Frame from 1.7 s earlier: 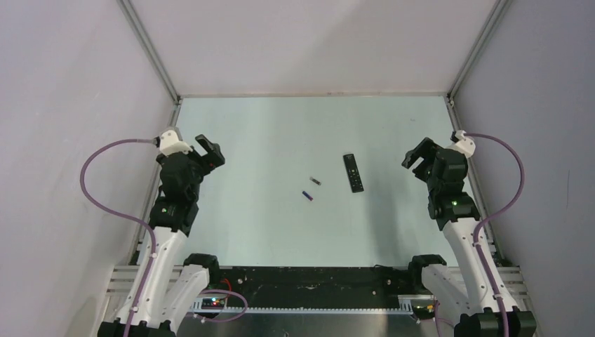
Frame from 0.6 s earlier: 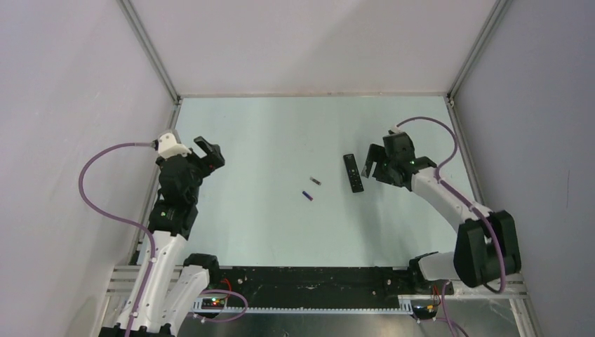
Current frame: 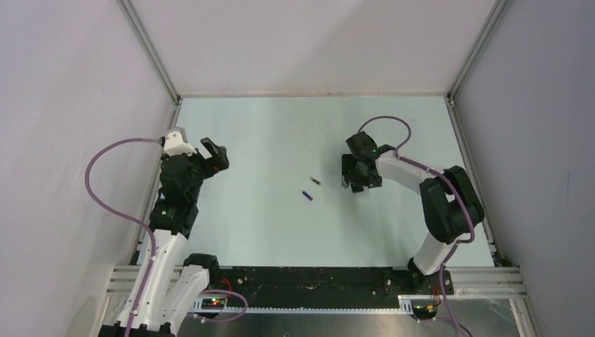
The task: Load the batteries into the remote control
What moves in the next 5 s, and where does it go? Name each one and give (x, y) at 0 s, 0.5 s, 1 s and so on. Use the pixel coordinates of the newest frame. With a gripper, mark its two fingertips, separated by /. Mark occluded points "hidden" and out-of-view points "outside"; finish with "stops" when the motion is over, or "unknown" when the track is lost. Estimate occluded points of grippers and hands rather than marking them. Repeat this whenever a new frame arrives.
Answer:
black remote control: (353, 173) (353, 173) (349, 174) (330, 175) (304, 170) (281, 162) (272, 161) (268, 160) (268, 163) (268, 166) (267, 171)
robot's left gripper: (197, 157)/(223, 147) (197, 155)/(223, 146) (199, 156)/(225, 148) (205, 155)/(230, 149) (232, 156)/(252, 152) (260, 156)/(273, 149) (264, 155)/(274, 146) (266, 155)/(274, 146) (269, 153)/(272, 147) (269, 157)/(272, 150) (267, 165)/(270, 158)
robot's right gripper: (347, 185)/(368, 186) (350, 187)/(365, 186) (351, 186)/(361, 186) (327, 190)/(336, 191) (305, 185)/(311, 189) (285, 176)/(288, 181) (277, 176)/(279, 181) (274, 174)/(275, 180) (274, 176)/(276, 182) (273, 174)/(277, 184) (280, 174)/(294, 179)

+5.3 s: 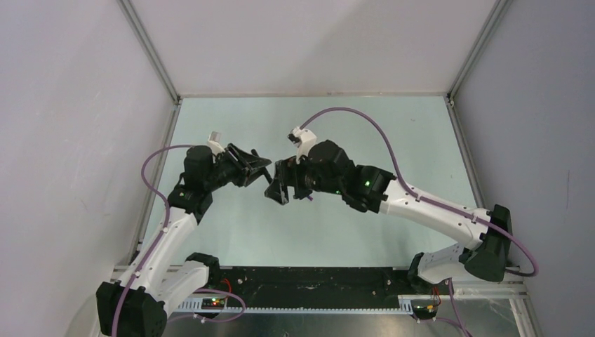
black remote control: (266, 174) (266, 175) (266, 176) (270, 183) (274, 191) (277, 198) (278, 206) (279, 210) (277, 196) (269, 169) (257, 153)
black battery cover: hidden hidden hidden hidden hidden hidden hidden hidden hidden (254, 183) (246, 173)
robot's left gripper: (266, 167)/(269, 161) (265, 168)/(269, 162) (264, 172)/(269, 162) (254, 163)/(268, 164) (257, 157)/(268, 177) (282, 183)/(284, 195) (286, 198)/(286, 209) (287, 207)/(287, 209) (286, 196)/(286, 199) (271, 153)/(273, 153) (261, 145)/(262, 144)
robot's right gripper: (267, 191)/(286, 182) (268, 192)/(281, 183) (276, 188)/(278, 187) (289, 175)/(291, 173) (298, 201)/(299, 199) (294, 206)/(295, 204) (297, 211)/(298, 209) (300, 214)/(300, 212) (299, 208)/(307, 187) (282, 185)/(301, 173) (250, 171)/(260, 169)

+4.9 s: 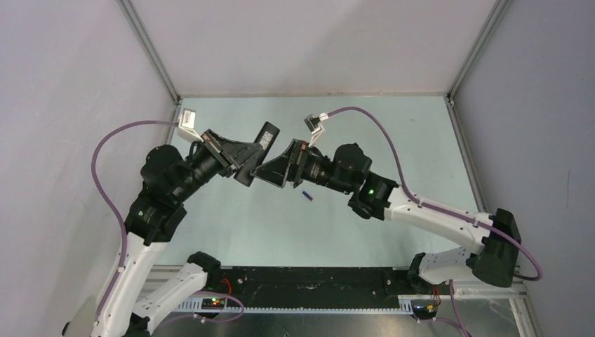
black remote control: (257, 154) (264, 150) (260, 152) (261, 174) (266, 188) (268, 187) (266, 179) (264, 171) (263, 171) (267, 182) (273, 193)
black battery cover: (245, 173) (251, 169) (248, 172) (255, 197) (266, 211) (268, 210) (269, 202) (270, 194) (270, 194) (277, 202) (287, 210)
robot's left gripper: (260, 145)/(261, 144) (267, 142)/(268, 141) (261, 145)/(266, 141) (268, 155)/(275, 157) (270, 164)/(273, 169) (273, 169)/(274, 173) (273, 167)/(273, 167) (265, 153)/(265, 153) (262, 154)/(263, 154) (267, 169)/(270, 177) (271, 181)/(272, 187)
robot's right gripper: (251, 171)/(261, 169) (247, 174)/(248, 174) (245, 178)/(245, 179) (254, 206)/(254, 205) (267, 218)/(267, 218) (268, 217)/(268, 217) (261, 211)/(265, 202) (253, 200)/(257, 194) (252, 197)/(252, 195) (264, 212)/(264, 211) (276, 221)/(276, 220)

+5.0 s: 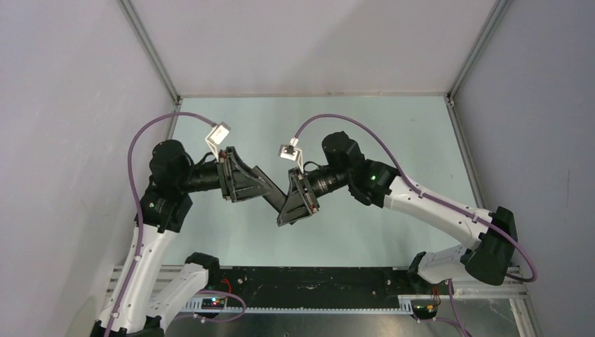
black remote control: (273, 194) (274, 199) (275, 196) (276, 178) (273, 166) stops
black battery cover: (287, 210) (290, 213) (292, 210) (295, 187) (294, 174) (293, 172) (293, 170) (292, 170) (290, 169) stops
robot's left gripper: (271, 182)/(272, 188) (272, 192)/(272, 195) (272, 193)/(273, 194) (269, 170)/(270, 170) (267, 161)/(268, 160) (267, 160)/(267, 158) (265, 157)/(266, 155) (264, 157)/(264, 156) (262, 157)/(262, 155) (260, 157)/(261, 155) (261, 162)/(263, 161)
robot's right gripper: (277, 222)/(277, 220) (283, 227)/(283, 225) (284, 226)/(286, 213) (284, 192)/(291, 186) (278, 164)/(282, 166) (278, 166)/(279, 168) (283, 166)/(283, 168) (284, 168)/(284, 169) (285, 168)/(285, 170) (287, 168)/(289, 171) (287, 172)/(294, 176)

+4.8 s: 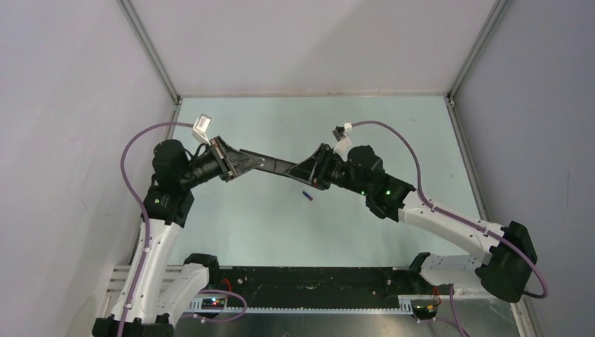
black remote control: (269, 165) (269, 168) (269, 170) (268, 171) (266, 170) (256, 170) (249, 172) (266, 181) (275, 186) (277, 191) (278, 196)
black battery cover: (286, 169) (285, 173) (284, 176) (284, 178) (283, 180) (283, 201) (284, 207) (284, 207) (284, 207) (284, 207) hidden
robot's left gripper: (261, 160)/(262, 159) (262, 165)/(264, 164) (262, 166)/(263, 165) (262, 168)/(264, 167) (262, 168)/(264, 167) (253, 166)/(255, 164) (246, 170)/(248, 169) (263, 176)/(265, 176) (276, 188)/(277, 189) (271, 184)/(273, 186) (278, 197)/(278, 200)
robot's right gripper: (287, 171)/(292, 174) (291, 176)/(297, 179) (290, 179)/(296, 181) (281, 176)/(294, 181) (284, 178)/(291, 181) (283, 181)/(288, 184) (286, 187)/(292, 190) (301, 189)/(313, 188) (303, 185)/(316, 180) (296, 195)/(311, 186) (288, 214)/(294, 195)

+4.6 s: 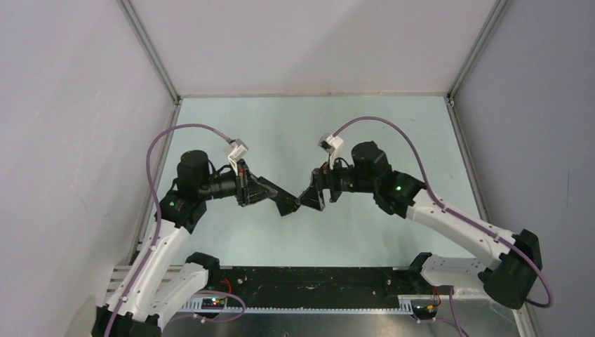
black remote control: (278, 193) (278, 197) (277, 202) (272, 187) (263, 173) (262, 174) (258, 178) stops
robot's left gripper: (274, 190)/(276, 191) (278, 199)/(278, 201) (276, 197)/(277, 204) (266, 163)/(273, 173) (269, 158)/(271, 160) (272, 163)/(272, 163) (264, 166)/(266, 167) stops
robot's right gripper: (297, 200)/(309, 186) (285, 221)/(288, 203) (283, 221)/(283, 220) (270, 202)/(270, 200) (262, 189)/(262, 188) (266, 187)/(275, 182) (297, 179)/(302, 178) (305, 194)/(317, 190) (302, 195)/(309, 192) (307, 195)/(308, 194) (303, 179)/(304, 179)

